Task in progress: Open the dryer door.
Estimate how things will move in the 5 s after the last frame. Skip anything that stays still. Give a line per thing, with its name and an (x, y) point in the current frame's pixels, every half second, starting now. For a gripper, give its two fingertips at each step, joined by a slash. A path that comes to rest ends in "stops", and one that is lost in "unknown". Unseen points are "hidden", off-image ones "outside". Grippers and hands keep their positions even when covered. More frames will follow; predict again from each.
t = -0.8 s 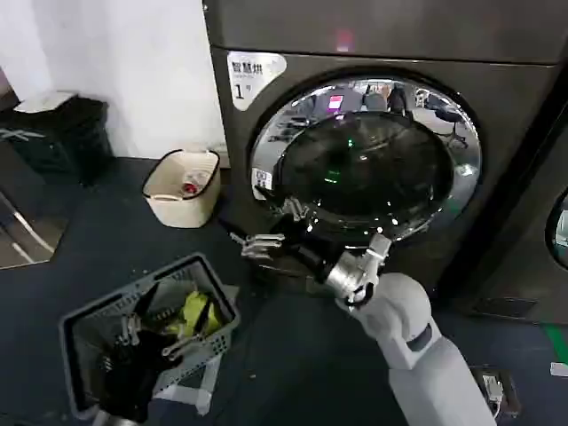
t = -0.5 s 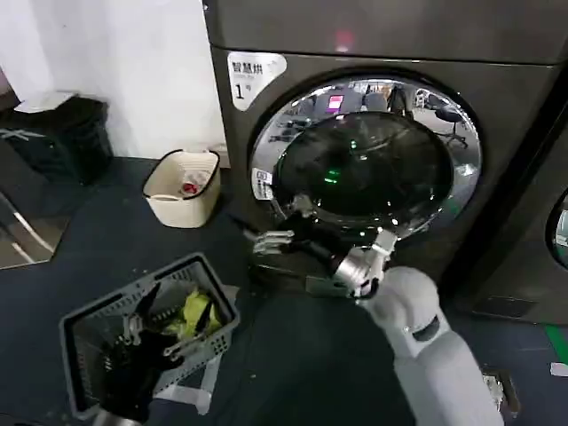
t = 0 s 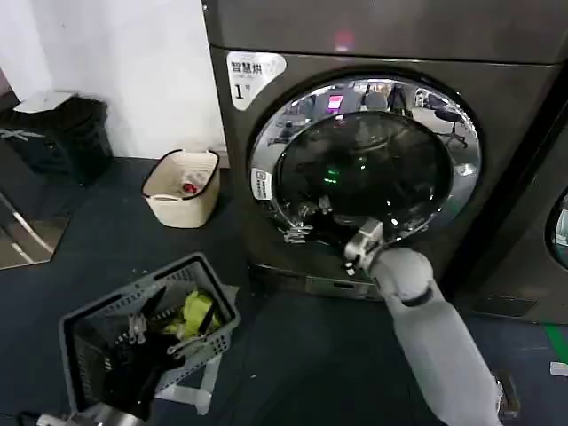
round glass dryer door: (366, 163) (365, 165) (364, 167) (366, 186) (379, 208) (399, 229) (419, 250) (463, 254) (512, 254) (562, 254) (560, 249)
left gripper: (166, 286)/(215, 303) (166, 284)/(214, 301) (167, 283)/(212, 299) (166, 256)/(204, 275) (205, 242)/(237, 267) (271, 239)/(299, 272) (337, 237)/(360, 277) (386, 238)/(410, 280) (431, 240)/(457, 282) (476, 242)/(503, 284) (456, 234)/(486, 274)
right gripper: (264, 216)/(291, 190) (253, 220)/(281, 188) (241, 224)/(272, 186) (259, 277)/(279, 229) outside outside outside outside outside outside outside

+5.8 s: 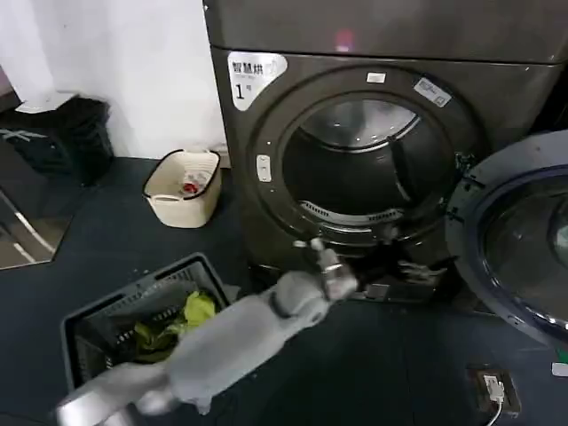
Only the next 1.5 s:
left gripper: (425, 221)/(458, 257) (334, 230)/(367, 269) (238, 271)/(259, 310) (163, 295)/(172, 343)

